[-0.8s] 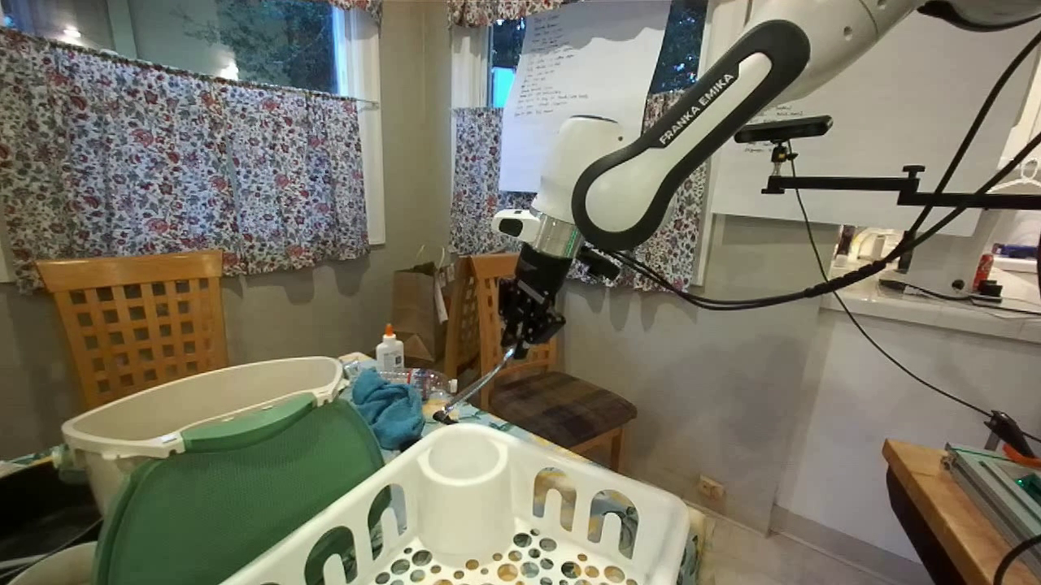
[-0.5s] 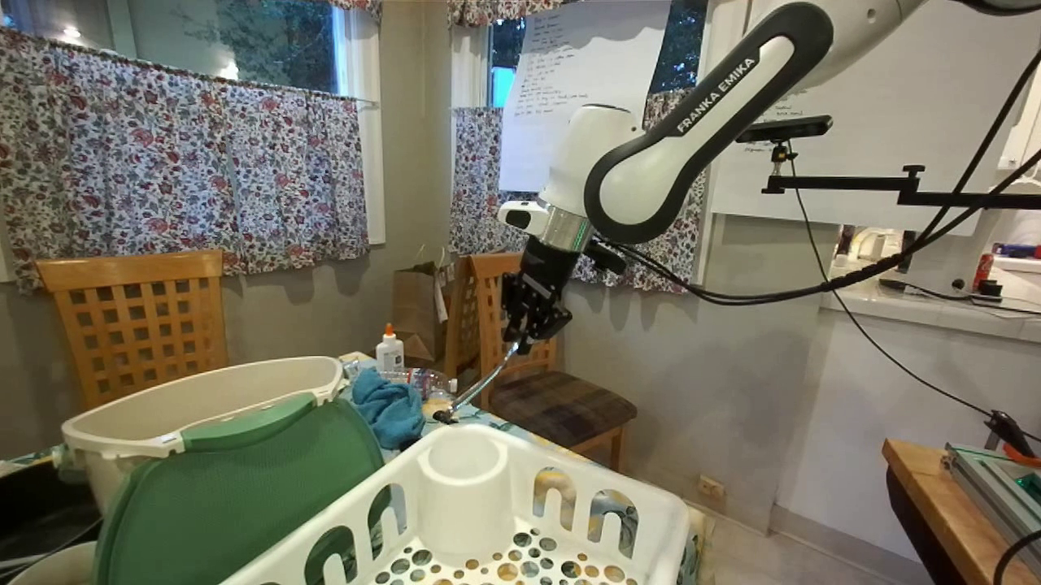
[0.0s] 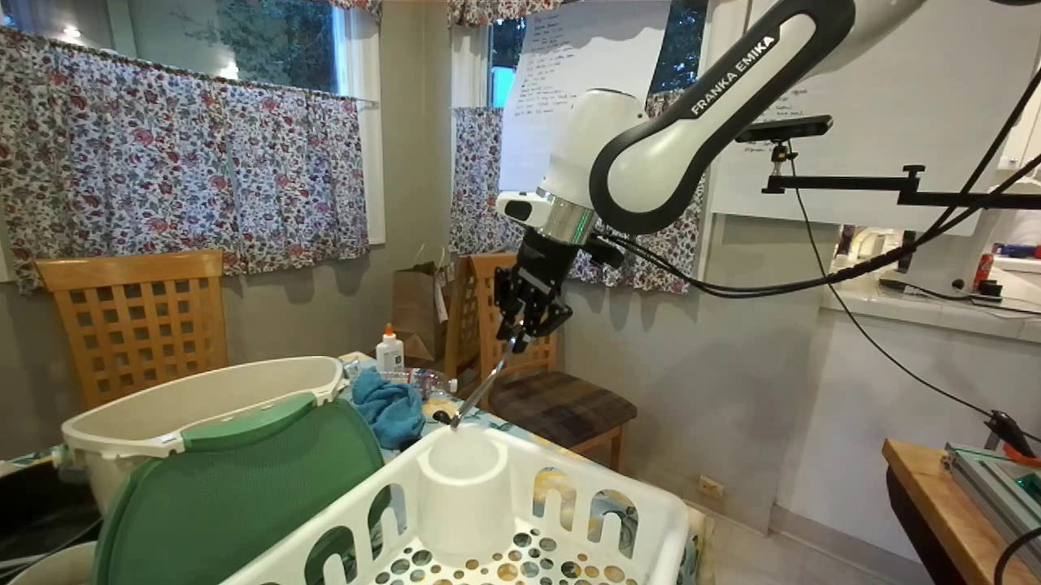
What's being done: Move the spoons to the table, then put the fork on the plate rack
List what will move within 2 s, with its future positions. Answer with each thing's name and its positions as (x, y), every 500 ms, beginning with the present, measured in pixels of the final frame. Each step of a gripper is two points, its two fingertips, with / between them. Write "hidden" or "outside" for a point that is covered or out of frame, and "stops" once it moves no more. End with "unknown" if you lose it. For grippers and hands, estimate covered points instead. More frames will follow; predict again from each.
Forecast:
metal fork: (488, 382) (493, 401) (499, 420) (506, 437) (506, 437)
gripper: (502, 339)/(516, 351) (488, 351)/(504, 363) (483, 379)/(502, 390) (479, 380)/(502, 391) (477, 346)/(509, 373)

